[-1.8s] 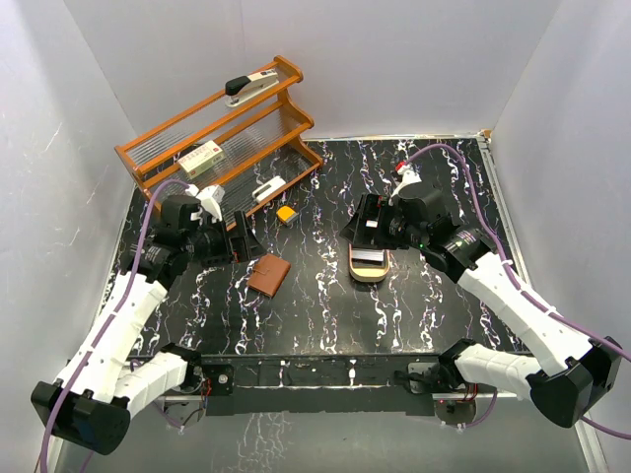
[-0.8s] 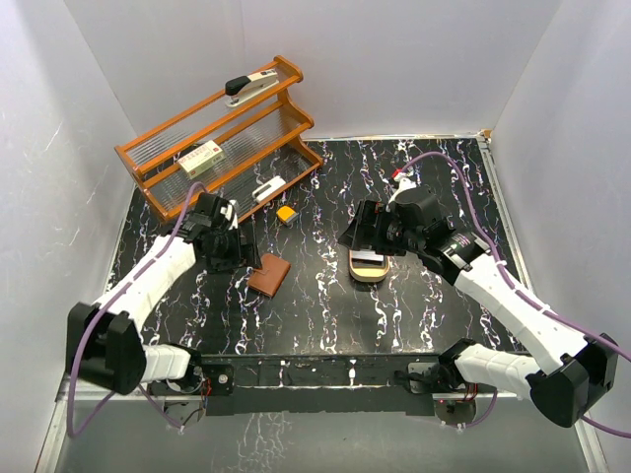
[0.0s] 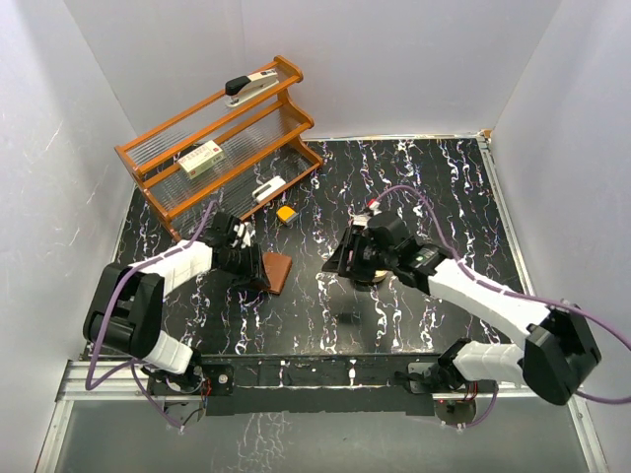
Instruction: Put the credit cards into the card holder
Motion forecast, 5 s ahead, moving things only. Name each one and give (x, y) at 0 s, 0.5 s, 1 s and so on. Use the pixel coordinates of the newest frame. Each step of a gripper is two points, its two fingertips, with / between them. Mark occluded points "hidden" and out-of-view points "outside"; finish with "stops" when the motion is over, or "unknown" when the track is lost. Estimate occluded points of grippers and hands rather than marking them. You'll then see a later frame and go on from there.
brown leather card holder: (273, 273) (274, 270) (275, 270) (289, 268) (338, 269) (343, 283) (334, 301) (331, 305) (331, 305) (330, 305) (323, 304)
robot's left gripper: (256, 289)/(269, 286) (259, 284)/(268, 280) (260, 284)/(264, 282) (262, 289)/(272, 283) (249, 277)/(274, 265) (240, 284)/(270, 271) (246, 287)/(271, 275) (263, 290)/(279, 280) (263, 293)/(280, 282) stops
robot's right gripper: (324, 267)/(338, 272) (300, 272)/(310, 275) (283, 275)/(291, 278) (292, 275)/(294, 275) (348, 270)/(351, 270) (352, 294)/(355, 293) (305, 314)/(317, 309) (323, 298)/(335, 293) (328, 301)/(341, 296) (336, 298)/(340, 296) (335, 297)/(337, 296)

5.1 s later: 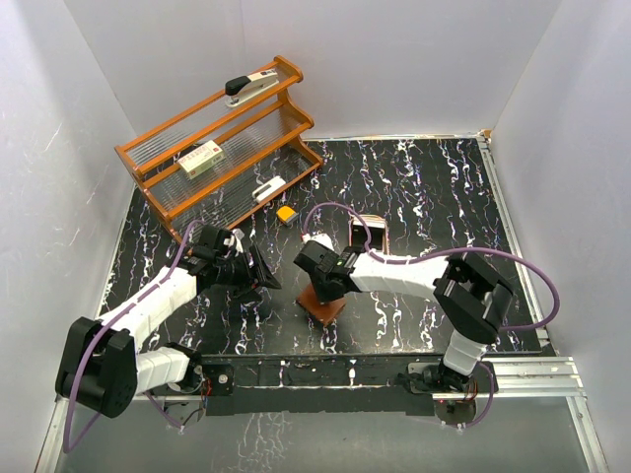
brown leather card holder: (321, 304) (299, 313) (299, 313) (299, 313) (299, 313) (296, 312) (297, 303) (298, 302) (303, 301) (310, 301) (304, 301)
robot's left gripper: (261, 298)/(279, 286) (262, 299)/(279, 287) (276, 305)/(279, 302) (279, 308)/(280, 307) (279, 309)/(280, 308) (279, 309)/(283, 306) (264, 289)/(283, 277) (263, 300)/(280, 289) (267, 306)/(281, 296) (273, 308)/(286, 298) (282, 303)/(291, 294)
robot's right gripper: (324, 299)/(326, 299) (300, 305)/(306, 304) (297, 306)/(310, 301) (299, 307)/(311, 302) (304, 304)/(307, 303) (312, 298)/(314, 297) (306, 289)/(309, 289) (303, 289)/(306, 289) (335, 297)/(338, 296) (348, 305)/(351, 304) (344, 303)/(347, 302)

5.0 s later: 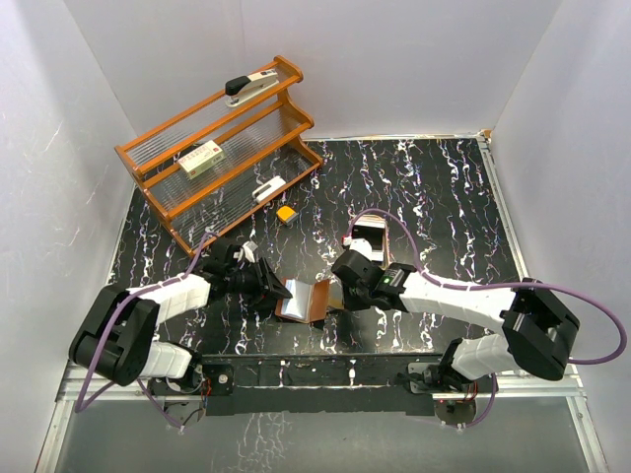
robot's right gripper: (344, 303)/(347, 302) (346, 307)/(349, 307) (313, 293)/(330, 293) (301, 300)/(311, 300) (308, 307)/(317, 306) (307, 309)/(315, 308) (307, 308)/(315, 308) (306, 308)/(314, 308) (304, 308)/(314, 308) (291, 296)/(314, 295) (291, 294)/(309, 294)

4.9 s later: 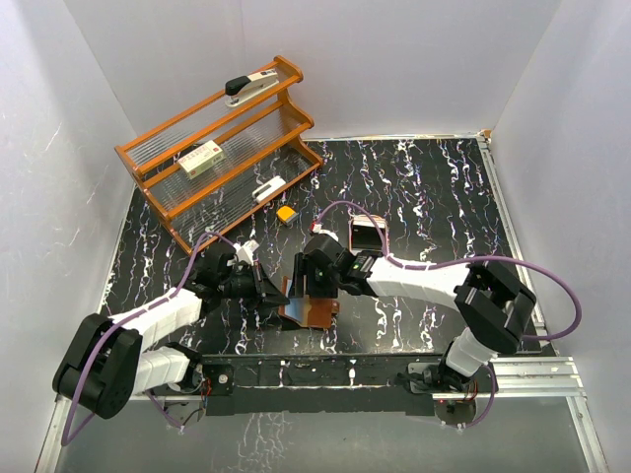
robot's right gripper: (291, 294)/(310, 295) (292, 295)/(309, 295) (296, 299)/(312, 299) (289, 293)/(309, 294) (290, 294)/(307, 295) (296, 299)/(314, 300) (313, 304)/(332, 303) (319, 307)/(334, 305) (321, 308)/(334, 306) (315, 303)/(334, 301) (292, 288)/(310, 288)

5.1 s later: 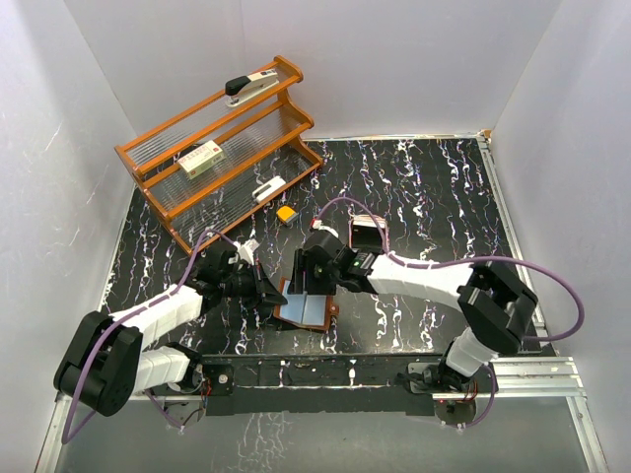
robot's left gripper: (285, 302)/(286, 301) (284, 304)/(286, 302) (283, 305)/(285, 304) (283, 305)/(284, 304) (281, 302)/(282, 302) (276, 282)/(277, 282) (279, 296)/(280, 296) stops
robot's right gripper: (290, 290)/(308, 291) (286, 293)/(301, 294) (288, 296)/(302, 297) (292, 299)/(306, 300) (313, 302)/(328, 302) (326, 263)/(343, 258) (356, 237)/(374, 224) (369, 225)/(383, 207) (363, 218)/(374, 201) (363, 220)/(375, 202) (365, 229)/(376, 210)

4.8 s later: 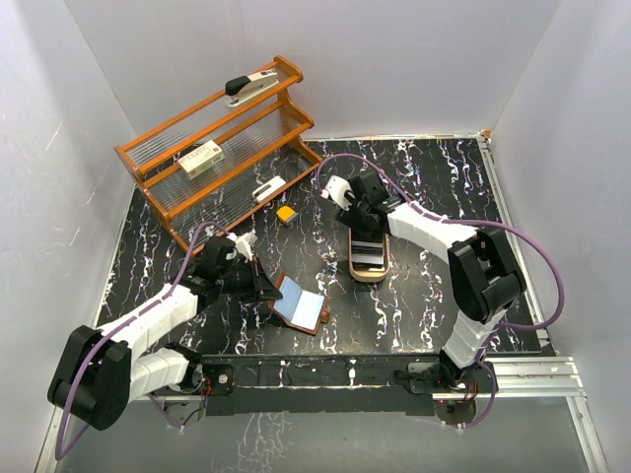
oval wooden tray of cards: (369, 248) (369, 248) (369, 248) (369, 245) (369, 242) (370, 232) stops
black credit card: (368, 236) (368, 236) (368, 236) (368, 235) (368, 231) (368, 224) (347, 233) (327, 245) (318, 275) (310, 301) (309, 303)
robot's left gripper: (280, 296)/(282, 295) (281, 296)/(282, 295) (281, 296)/(282, 295) (281, 296)/(282, 296) (281, 296)/(282, 296) (280, 297)/(282, 296) (284, 294)/(285, 293) (285, 295)/(286, 294) (280, 303)/(283, 301) (270, 311)/(276, 308) (271, 311)/(272, 310)
robot's right gripper: (364, 224)/(375, 206) (368, 228)/(379, 208) (369, 226)/(376, 212) (371, 220)/(376, 210) (373, 217)/(375, 212) (375, 216)/(376, 214) (354, 218)/(355, 216) (326, 257)/(328, 256) (307, 291)/(309, 291) (314, 301)/(316, 301) (314, 303)/(316, 303)

